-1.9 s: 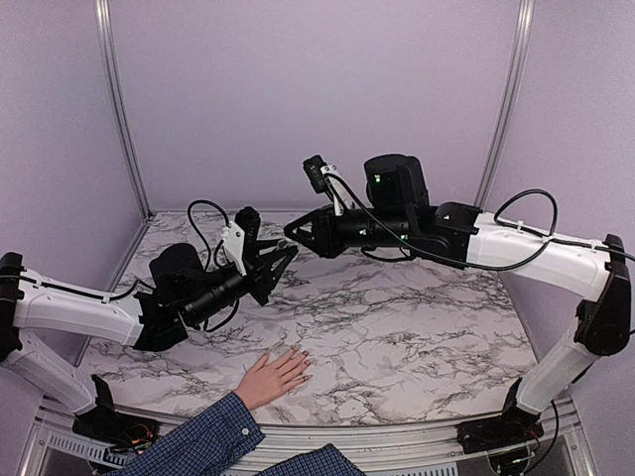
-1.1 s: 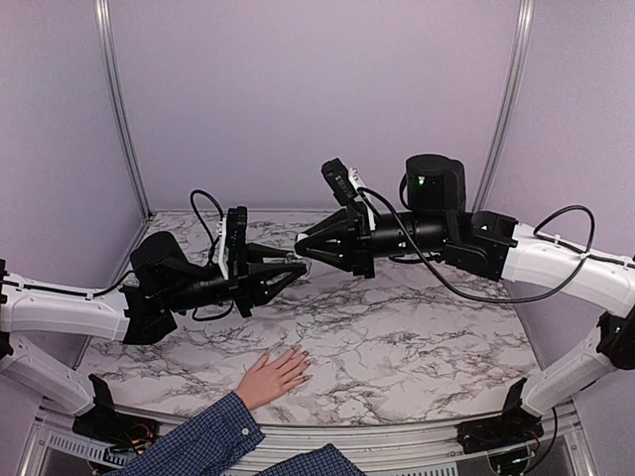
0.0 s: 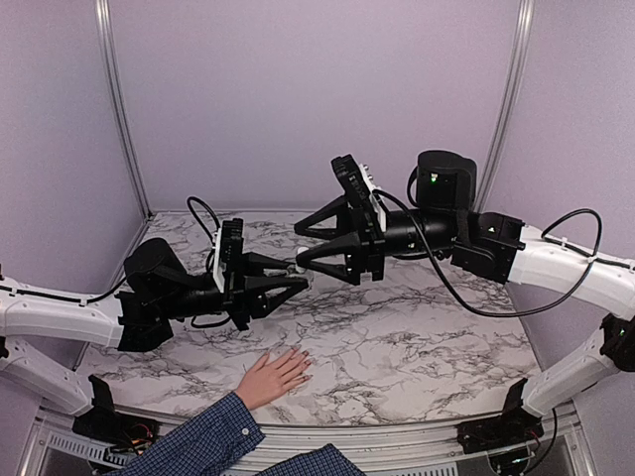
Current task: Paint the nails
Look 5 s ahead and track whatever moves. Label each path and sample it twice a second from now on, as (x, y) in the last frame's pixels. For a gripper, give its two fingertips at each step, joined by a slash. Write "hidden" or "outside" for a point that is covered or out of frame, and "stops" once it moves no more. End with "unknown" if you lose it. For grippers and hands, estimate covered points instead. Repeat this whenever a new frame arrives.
clear nail polish bottle: (301, 277) (291, 251) (289, 253) (289, 250) (295, 261) (303, 276) (305, 288) (303, 286) (299, 266) (294, 258) (292, 257)
white nail polish brush cap: (303, 258) (295, 234) (294, 239) (295, 236) (301, 245) (308, 256) (311, 267) (308, 266) (302, 248) (299, 242) (298, 243)
robot's left gripper: (304, 272)/(306, 282) (293, 247)/(299, 255) (293, 250)/(300, 257) (293, 248)/(300, 255) (301, 255)/(304, 264) (310, 273)/(309, 283) (312, 286)/(309, 297) (311, 285)/(309, 296) (303, 259)/(306, 269) (297, 253)/(302, 262) (294, 253)/(300, 260)
robot's right gripper: (298, 259)/(297, 230) (294, 224)/(304, 210) (288, 238)/(298, 230) (291, 235)/(294, 233) (296, 240)/(298, 236) (305, 256)/(304, 250) (308, 269)/(305, 262) (307, 270)/(300, 235) (296, 237)/(300, 219) (291, 237)/(299, 224) (293, 243)/(296, 239)

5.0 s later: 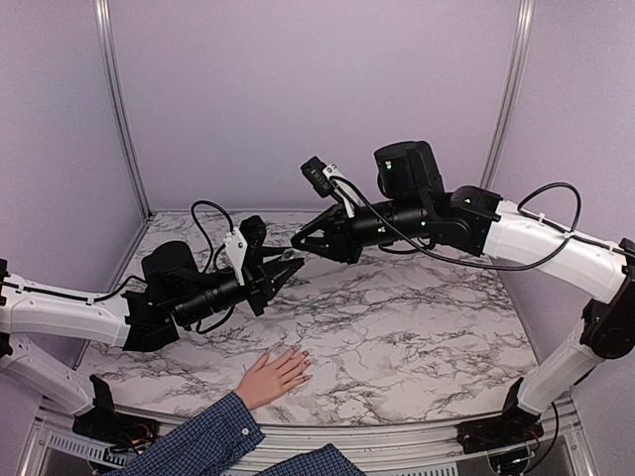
clear nail polish bottle: (292, 257) (294, 260) (302, 273) (303, 276) (303, 270) stops
white nail polish brush cap: (298, 243) (301, 244) (309, 249) (312, 250) (312, 247) (315, 242) (317, 239) (322, 236) (322, 235) (317, 241) (317, 245)
robot's left gripper: (294, 253)/(300, 260) (297, 255)/(302, 263) (308, 273)/(311, 283) (309, 274)/(311, 284) (306, 267)/(308, 277) stops
robot's right gripper: (293, 243)/(296, 239) (295, 246)/(297, 242) (307, 252)/(307, 247) (307, 255)/(308, 249) (308, 249)/(309, 243) (311, 242)/(312, 236) (312, 242)/(313, 237) (318, 237)/(318, 231) (317, 237)/(318, 231) (313, 244)/(313, 238) (312, 248)/(312, 242)

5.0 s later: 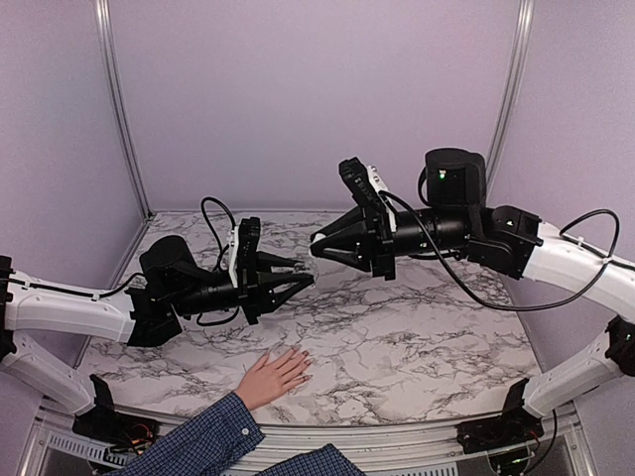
clear nail polish bottle: (306, 271) (284, 257) (260, 242) (256, 242) (257, 245) (258, 248) (260, 251) stops
white nail polish brush cap: (316, 245) (338, 263) (345, 300) (338, 320) (328, 328) (324, 332) (321, 333) (317, 333) stops
robot's left gripper: (309, 269)/(311, 277) (293, 259)/(296, 267) (261, 239)/(266, 245) (257, 240)/(263, 245) (258, 244)/(264, 248) (260, 248)/(266, 252) (261, 250)/(266, 254) stops
robot's right gripper: (312, 248)/(313, 242) (344, 243)/(344, 237) (342, 301)/(343, 297) (334, 320)/(335, 317) (326, 327)/(327, 325) (321, 333)/(323, 331) (319, 334)/(320, 332) (314, 332)/(316, 330) (312, 334)/(313, 332) stops

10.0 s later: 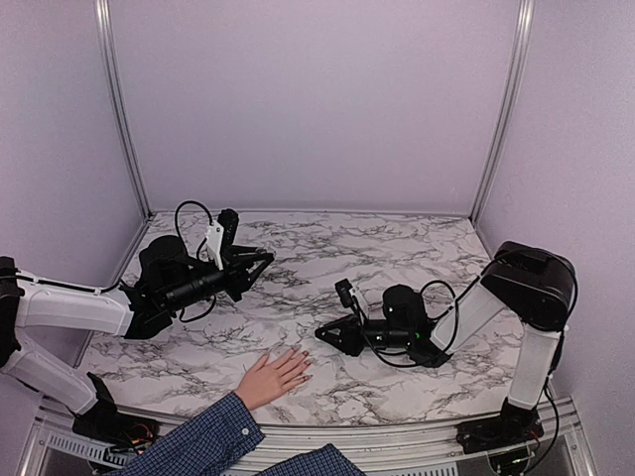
robot's right gripper: (318, 332)/(320, 330) (318, 331)/(320, 329) (316, 333)/(318, 331) (311, 334)/(313, 332) (307, 338)/(309, 335) (308, 340)/(310, 337) (309, 335)/(312, 333) (311, 336)/(313, 333) (313, 337)/(316, 334) (321, 334)/(323, 331) (319, 335)/(321, 332)

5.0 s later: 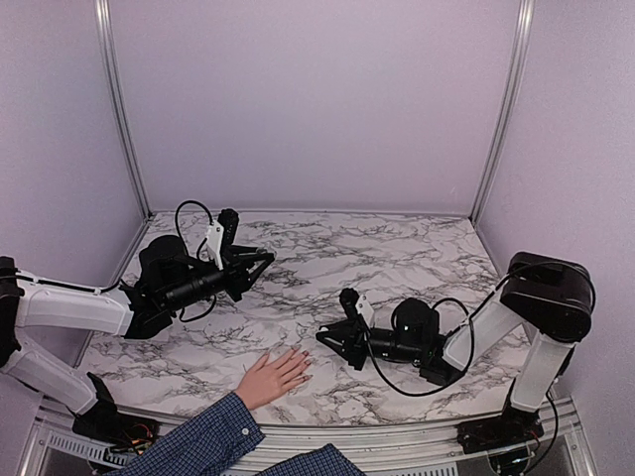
white nail polish brush cap: (321, 334) (316, 339) (314, 345) (312, 344) (311, 343) (312, 344) (314, 343) (315, 343) (316, 342) stops
robot's right gripper: (318, 335)/(320, 332) (312, 339)/(314, 335) (310, 346)/(313, 342) (308, 345)/(311, 340) (308, 346)/(310, 341) (309, 345)/(312, 341) (311, 344)/(314, 340) (312, 343)/(315, 339) (313, 342)/(316, 338) stops

